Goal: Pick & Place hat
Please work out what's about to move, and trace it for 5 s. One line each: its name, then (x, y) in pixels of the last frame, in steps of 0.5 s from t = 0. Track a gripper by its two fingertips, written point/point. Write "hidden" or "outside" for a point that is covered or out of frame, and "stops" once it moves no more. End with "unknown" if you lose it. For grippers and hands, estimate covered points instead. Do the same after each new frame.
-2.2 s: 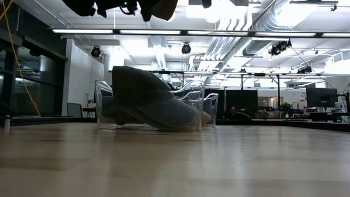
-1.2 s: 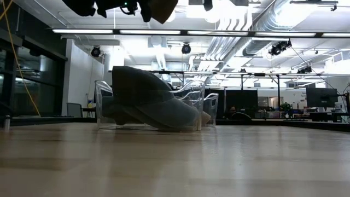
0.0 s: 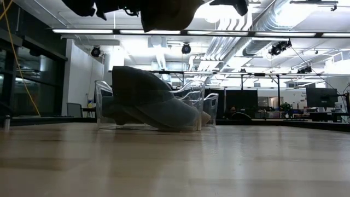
tan baseball cap: (170, 11) (168, 13) (166, 15) (166, 15) (165, 14) (166, 11) (169, 7) (171, 4) stops
robot's right gripper: outside/(208, 3) outside/(211, 10) (194, 2)/(198, 18) (191, 12)/(197, 27) (188, 10)/(194, 25) (185, 2)/(190, 19) outside/(184, 7) outside outside stops

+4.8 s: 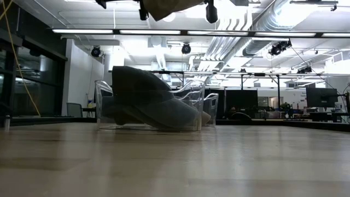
tan baseball cap: (173, 2) (174, 5) (177, 12) (186, 38) (185, 57) (172, 61) (171, 66) (179, 79) (183, 85) (184, 88) (185, 90)
robot's left gripper: outside (164, 4)/outside (144, 12)/outside (121, 19)/(129, 6) (108, 28)/(116, 14) (102, 23)/(108, 7) stops
robot's right gripper: outside outside (187, 4)/(188, 4) (198, 30)/(198, 30) (193, 45)/(193, 45) (180, 47)/(180, 47) (187, 60)/(187, 60) (186, 72)/(187, 72) (189, 77)/(189, 78) (187, 74)/(192, 82) (188, 75)/(196, 87)

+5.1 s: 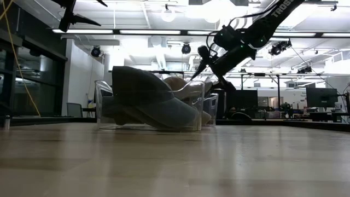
tan baseball cap: (185, 90) (185, 90) (186, 97) (186, 97) (186, 97) (182, 100) (178, 101) (176, 101) stops
clear plastic bin: (185, 110) (185, 110) (185, 110) (185, 110) (185, 110) (181, 110) (178, 110) stops
robot's left gripper: (102, 24)/(108, 8) (102, 25)/(108, 8) (101, 26)/(107, 10) (101, 26)/(108, 10) (101, 26)/(108, 10) (101, 27)/(107, 11) (100, 28)/(107, 12) (100, 28)/(107, 12) (101, 27)/(107, 11) (101, 26)/(108, 10) (118, 33)/(125, 17)
robot's right gripper: (190, 78)/(198, 90) (197, 79)/(206, 90) (212, 72)/(221, 83) (208, 71)/(211, 75) (199, 83)/(199, 83) (184, 89)/(184, 89) (178, 88)/(178, 88) (182, 85)/(182, 85) (176, 95)/(176, 95) (171, 86)/(171, 86) (180, 62)/(180, 62)

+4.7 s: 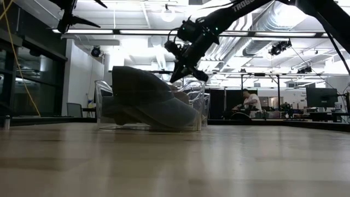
robot's left gripper: (101, 26)/(108, 9) (128, 44)/(135, 29) (161, 61)/(169, 46) (179, 76)/(189, 64) (163, 97)/(176, 90) (173, 84)/(185, 76) (180, 51)/(193, 40) (185, 24)/(198, 8) (151, 33)/(156, 12) (109, 37)/(109, 15) (96, 49)/(95, 28)
robot's right gripper: (171, 81)/(171, 81) (193, 52)/(193, 52) (228, 49)/(228, 49) (242, 54)/(242, 54) (241, 53)/(241, 53) (241, 52)/(241, 52) (250, 28)/(250, 28) (259, 33)/(259, 33) (258, 23)/(258, 23) (254, 27)/(254, 27) (256, 39)/(256, 39)

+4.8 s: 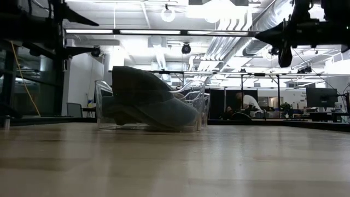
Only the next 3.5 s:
robot's left gripper: (100, 48)/(100, 27) (94, 54)/(94, 33) (94, 55)/(94, 34) (94, 55)/(94, 34) (90, 69)/(93, 49) stops
robot's right gripper: (254, 36)/(254, 36) (261, 29)/(261, 29) (262, 32)/(262, 32) (271, 31)/(271, 31) (272, 52)/(272, 52) (271, 56)/(271, 56) stops

